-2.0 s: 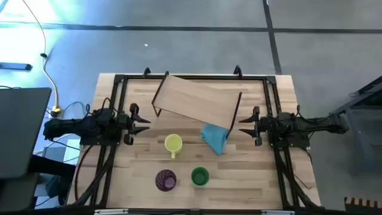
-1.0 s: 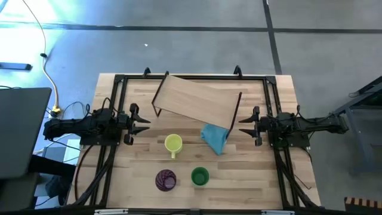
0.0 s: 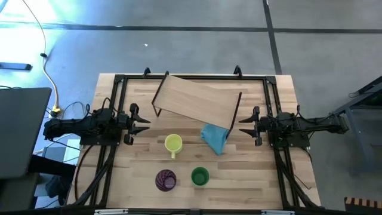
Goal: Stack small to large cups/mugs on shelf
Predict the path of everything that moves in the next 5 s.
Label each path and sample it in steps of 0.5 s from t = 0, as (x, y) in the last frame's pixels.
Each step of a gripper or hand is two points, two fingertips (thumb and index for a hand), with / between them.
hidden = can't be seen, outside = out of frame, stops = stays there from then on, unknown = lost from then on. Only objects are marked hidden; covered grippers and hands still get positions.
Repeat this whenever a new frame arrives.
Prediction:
robot's left gripper: (150, 123)/(150, 128) (150, 123)/(150, 128) (150, 123)/(150, 128) (149, 123)/(149, 127) (148, 123)/(147, 127) (151, 125)/(149, 128) (151, 125)/(150, 128) (142, 136)/(139, 140) (148, 130)/(146, 135) (169, 125)/(168, 129) (169, 128)/(169, 133)
robot's right gripper: (238, 129)/(238, 123) (238, 129)/(238, 123) (238, 129)/(238, 123) (238, 129)/(238, 123) (238, 129)/(238, 123) (238, 127)/(238, 120) (239, 125)/(239, 119) (252, 128)/(250, 121) (248, 131)/(246, 123) (240, 122)/(239, 115) (235, 124)/(234, 117)

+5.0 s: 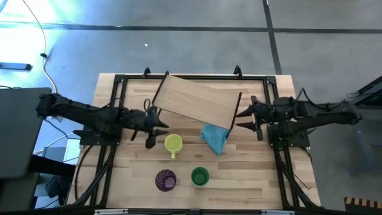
yellow mug: (173, 145) (173, 145) (173, 145) (173, 145) (173, 145) (173, 145) (174, 142) (174, 137) (172, 113) (170, 99) (171, 93)
robot's left gripper: (169, 128)/(169, 133) (172, 131)/(172, 136) (174, 130)/(174, 135) (174, 132)/(173, 136) (175, 132)/(174, 135) (174, 134)/(174, 134) (175, 132)/(175, 132) (175, 129)/(175, 129) (172, 103)/(172, 103) (168, 86)/(168, 86) (173, 83)/(173, 83)
robot's right gripper: (235, 124)/(234, 117) (232, 125)/(231, 117) (232, 129)/(231, 122) (232, 128)/(230, 121) (232, 128)/(230, 121) (232, 129)/(231, 121) (232, 129)/(231, 122) (232, 129)/(231, 122) (232, 129)/(231, 122) (230, 127)/(229, 120) (224, 125)/(223, 118)

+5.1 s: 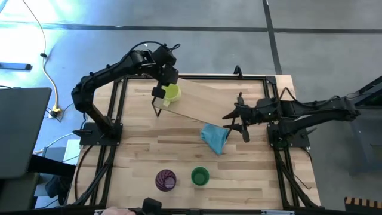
human hand: (135, 213)/(128, 210) (137, 212)/(130, 210) (138, 211)/(131, 209) (139, 210)/(132, 208) stops

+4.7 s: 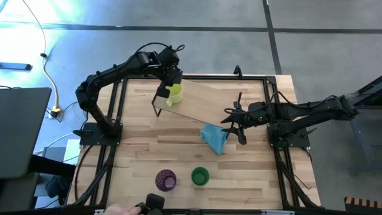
robot's left gripper: (176, 82)/(176, 82) (175, 79)/(174, 83) (177, 77)/(176, 82) (177, 77)/(176, 82) (177, 77)/(176, 82) (176, 76)/(175, 81) (170, 70)/(170, 76) (154, 67)/(155, 74) (134, 105)/(130, 111) (138, 120)/(134, 125) (133, 121)/(129, 127)
robot's right gripper: (221, 130)/(220, 123) (220, 130)/(219, 123) (220, 130)/(219, 123) (220, 130)/(219, 123) (220, 130)/(219, 123) (220, 130)/(219, 123) (220, 130)/(219, 123) (219, 130)/(217, 124) (216, 150)/(214, 143) (210, 161)/(208, 154) (202, 172)/(202, 164)

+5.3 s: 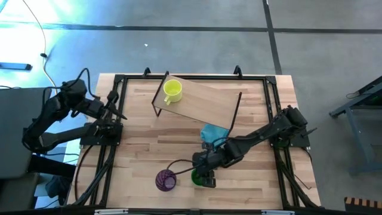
green cup: (200, 176) (200, 176) (200, 176) (200, 176) (200, 176) (199, 176) (196, 174) (192, 167) (189, 157) (186, 140) (190, 125)
robot's right gripper: (198, 173)/(198, 166) (198, 170)/(199, 163) (199, 171)/(200, 164) (200, 170)/(201, 165) (201, 168)/(201, 168) (201, 168)/(201, 168) (197, 165)/(197, 165) (196, 157)/(196, 157) (194, 151)/(194, 151) (190, 130)/(190, 130) (196, 115)/(196, 115)

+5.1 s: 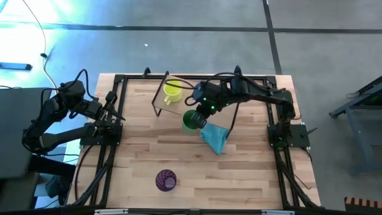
green cup: (191, 122) (194, 108) (197, 102) (197, 100) stops
robot's right gripper: (196, 113)/(196, 113) (199, 100)/(199, 100) (203, 93)/(203, 93) (205, 87)/(205, 87) (205, 87)/(205, 87) (203, 89)/(203, 89) (204, 88)/(204, 88) (204, 89)/(204, 89) stops

